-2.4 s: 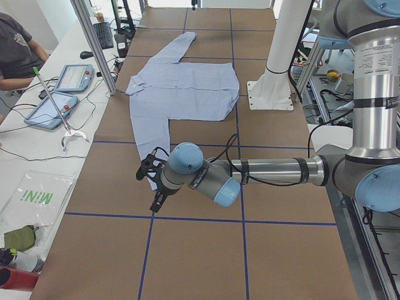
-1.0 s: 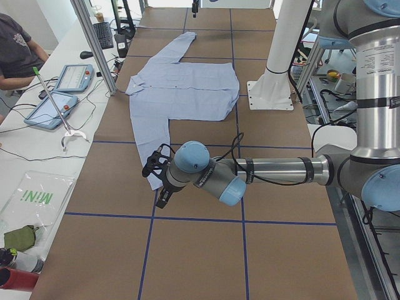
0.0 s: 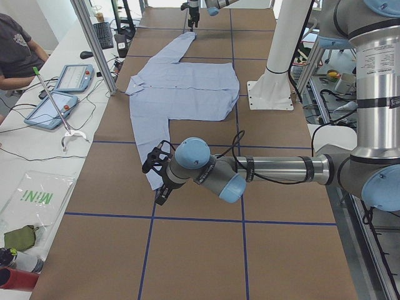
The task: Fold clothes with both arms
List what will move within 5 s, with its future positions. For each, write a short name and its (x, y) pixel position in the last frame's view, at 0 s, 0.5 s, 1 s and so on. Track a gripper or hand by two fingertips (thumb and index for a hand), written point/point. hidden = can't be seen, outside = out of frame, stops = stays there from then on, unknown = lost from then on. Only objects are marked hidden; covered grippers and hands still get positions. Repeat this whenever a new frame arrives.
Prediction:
human hand on the left: outside outside outside outside outside outside outside (34, 69)/(35, 72) (30, 65)/(32, 69) stops
robot's right gripper: (193, 32)/(197, 28) (192, 35)/(197, 31) (193, 36)/(197, 32) (194, 36)/(197, 34) (194, 35)/(194, 35) (183, 36)/(183, 36) (170, 49)/(170, 49) (162, 68)/(162, 68) (164, 83)/(164, 83) (163, 89)/(169, 87) (164, 82)/(173, 79)

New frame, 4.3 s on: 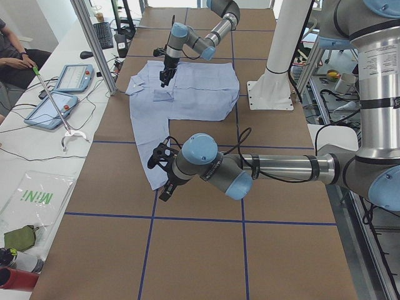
light blue long-sleeved shirt: (176, 101) (176, 101) (176, 101) (176, 101) (176, 101) (176, 101) (176, 99) (176, 97) (177, 94) (178, 93) (180, 91)
human hand on the right: (30, 64)/(36, 67) (30, 63)/(36, 65) (31, 61)/(36, 64) (32, 60)/(37, 62) (37, 56)/(41, 58) (42, 52)/(46, 54) stops
robot's left gripper: (163, 195)/(175, 175) (166, 198)/(176, 177) (167, 191)/(172, 172) (162, 186)/(163, 169) (158, 188)/(159, 173) (160, 187)/(161, 177) (160, 179)/(160, 179) (152, 139)/(152, 139) (162, 87)/(162, 87) (165, 59)/(165, 59) (164, 51)/(164, 51)
robot's right gripper: (163, 88)/(167, 86) (163, 87)/(172, 83) (165, 71)/(174, 68) (166, 59)/(174, 56) (167, 56)/(175, 54) (167, 56)/(175, 53) (167, 56)/(175, 53) (164, 47)/(172, 45) (165, 32)/(172, 29) (169, 28)/(175, 24) (170, 27)/(175, 24)

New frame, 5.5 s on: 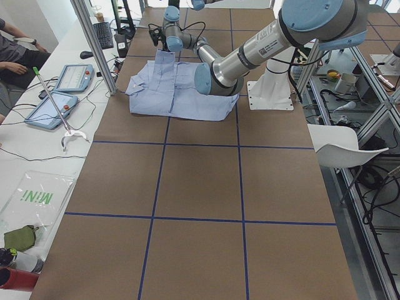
robot's left gripper: (167, 52)/(165, 48) (175, 53)/(171, 42) (177, 67)/(175, 55) (174, 71)/(173, 60) (175, 71)/(174, 59) (175, 70)/(174, 58) (175, 70)/(174, 58) (175, 71)/(174, 59) (179, 75)/(177, 63) (206, 102)/(202, 92) (228, 112)/(223, 103)
robot's right gripper: (170, 28)/(176, 24) (178, 35)/(184, 31) (205, 49)/(211, 45) (225, 61)/(232, 57) (229, 65)/(235, 61) (229, 66)/(234, 63) (230, 66)/(233, 63) (230, 66)/(232, 64) stops

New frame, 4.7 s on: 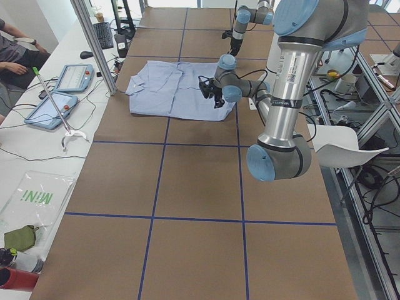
light blue long-sleeved shirt: (182, 91) (182, 90) (182, 90) (182, 90) (182, 89) (182, 89) (181, 89) (179, 88) (178, 88) (173, 88) (167, 88)
robot's left gripper: (219, 109)/(214, 101) (233, 112)/(228, 105) (234, 115)/(230, 108) (233, 115)/(229, 109) (229, 111)/(228, 111) (229, 109)/(229, 109) (234, 107)/(234, 107) (239, 98)/(239, 98) (211, 87)/(211, 86) (185, 87)/(185, 87) (161, 91)/(161, 91)
robot's right gripper: (231, 63)/(231, 63) (230, 62)/(230, 62) (230, 62)/(230, 62) (229, 62)/(229, 62) (229, 62)/(229, 62) (229, 60)/(229, 60) (230, 57)/(230, 57) (229, 54)/(229, 54) (214, 42)/(214, 42) (191, 41)/(191, 41) (175, 41)/(175, 41)

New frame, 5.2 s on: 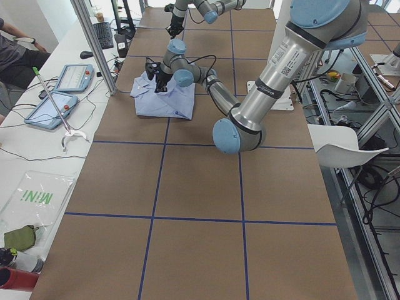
light blue long-sleeved shirt: (165, 88) (163, 89) (161, 90) (160, 90) (160, 90) (160, 90) (160, 90) (160, 90) (160, 89) (170, 84) (190, 79)
robot's left gripper: (153, 93)/(153, 93) (138, 99)/(138, 99) (133, 102)/(132, 102) (129, 106)/(128, 98) (134, 105)/(133, 97) (136, 106)/(134, 98) (136, 107)/(135, 99) (136, 107)/(135, 99) (137, 107)/(135, 98) (137, 107)/(136, 98) (147, 102)/(146, 94)
robot's right gripper: (171, 41)/(171, 41) (161, 46)/(161, 46) (156, 52)/(156, 52) (151, 52)/(157, 50) (164, 49)/(170, 48) (182, 57)/(188, 55) (184, 62)/(191, 59) (182, 65)/(190, 64) (185, 65)/(188, 65) (193, 58)/(193, 58) (227, 53)/(227, 53)

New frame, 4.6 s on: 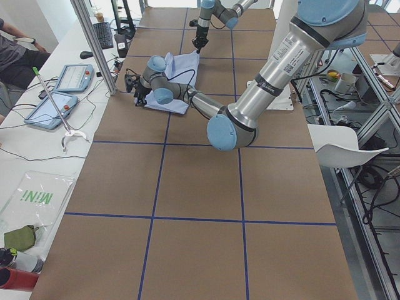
light blue long-sleeved shirt: (173, 83) (194, 78) (215, 74) (233, 70) (231, 70) (229, 71) (227, 72) (227, 72) (225, 73) (218, 76) (203, 82)
robot's left gripper: (137, 106)/(136, 98) (152, 100)/(151, 92) (179, 93)/(177, 84) (199, 96)/(196, 87) (210, 102)/(206, 93) (212, 102)/(208, 94) (211, 102)/(208, 94) (210, 101)/(207, 95) (207, 98)/(207, 98) (189, 98)/(189, 98) (156, 100)/(156, 100)
robot's right gripper: (197, 55)/(197, 55) (235, 52)/(235, 52) (261, 50)/(262, 49) (241, 50)/(248, 45) (204, 45)/(213, 43) (196, 42)/(206, 41) stops

